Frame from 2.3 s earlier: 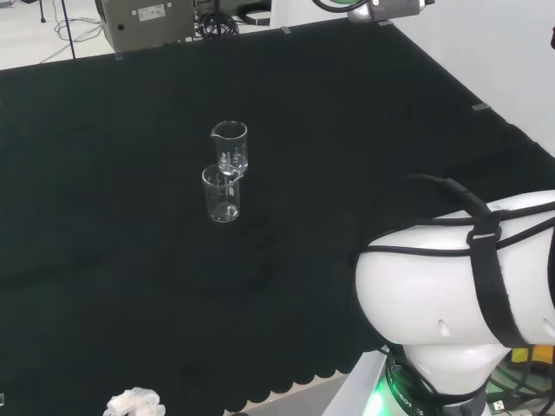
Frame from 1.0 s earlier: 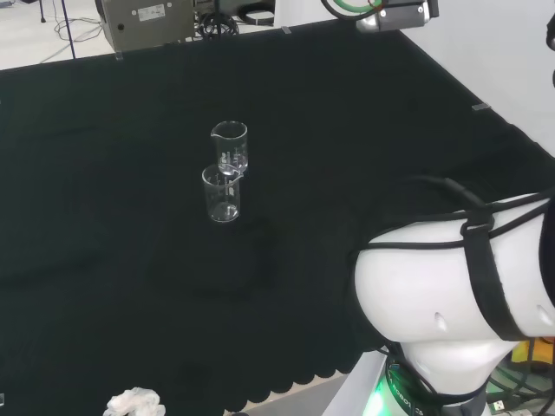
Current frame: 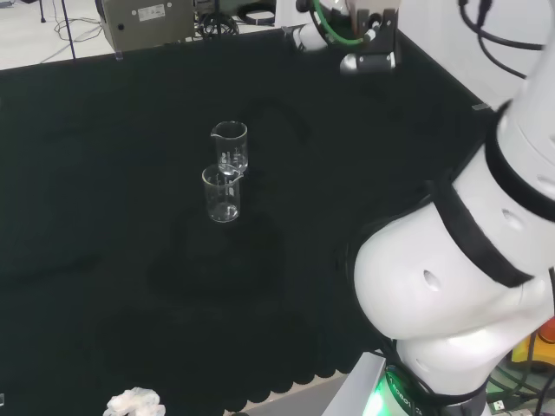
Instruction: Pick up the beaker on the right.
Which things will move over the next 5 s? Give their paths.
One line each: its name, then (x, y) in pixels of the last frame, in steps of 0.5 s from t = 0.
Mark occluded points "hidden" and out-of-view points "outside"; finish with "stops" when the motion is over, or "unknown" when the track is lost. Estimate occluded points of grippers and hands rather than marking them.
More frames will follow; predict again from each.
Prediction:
robot's hand: (297, 23) (289, 43) (266, 74) (256, 93) (250, 109) (240, 117) (230, 125) (221, 135) (219, 135) (220, 126) (220, 131)

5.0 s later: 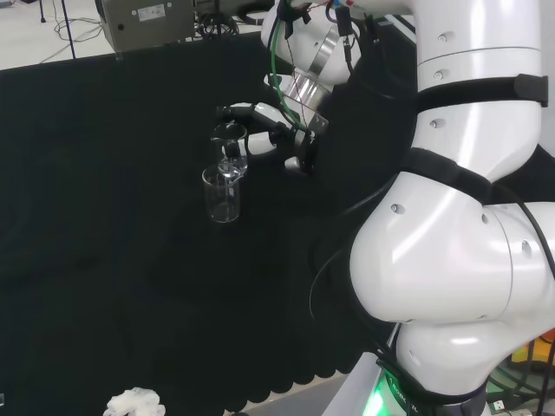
clear glass beaker: (231, 150) (231, 150) (231, 150) (231, 150) (230, 150) (229, 151) (228, 152) (228, 152) (228, 152) (231, 151) (237, 138)
robot's hand: (220, 131) (229, 129) (235, 130) (234, 136) (220, 138) (215, 137) (218, 141) (216, 148) (217, 149) (222, 144) (227, 139)

